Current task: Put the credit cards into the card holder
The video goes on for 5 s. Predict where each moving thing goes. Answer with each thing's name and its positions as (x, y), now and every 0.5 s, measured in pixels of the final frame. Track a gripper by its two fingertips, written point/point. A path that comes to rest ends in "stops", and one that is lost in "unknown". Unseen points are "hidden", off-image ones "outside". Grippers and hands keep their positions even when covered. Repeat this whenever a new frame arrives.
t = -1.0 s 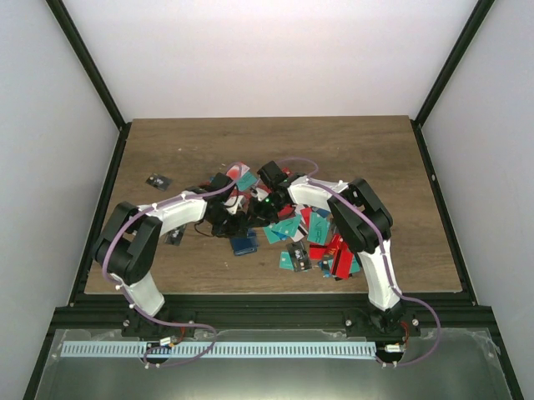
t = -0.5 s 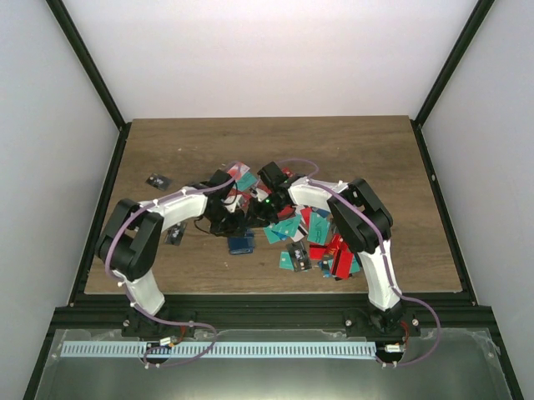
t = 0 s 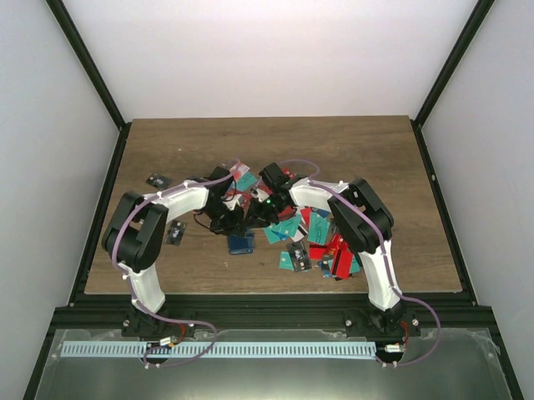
dark blue card holder: (241, 238) (241, 238) (241, 238) (236, 238) (218, 234) stops
robot's left gripper: (242, 235)/(242, 235) (241, 238)/(241, 237) (238, 238)/(239, 237) (232, 235)/(235, 234) (211, 224)/(224, 221) (173, 175)/(204, 170) (138, 173)/(171, 169) (142, 197)/(173, 194) (141, 195)/(169, 190) (151, 184)/(180, 182) (151, 183)/(180, 182)
robot's right gripper: (244, 226)/(247, 227) (244, 226)/(247, 227) (245, 225)/(248, 226) (245, 223)/(248, 224) (240, 203)/(245, 205) (242, 156)/(267, 158) (308, 157)/(341, 155) (333, 197)/(367, 195) (346, 198)/(378, 196) (348, 184)/(378, 181) (347, 184)/(377, 181)

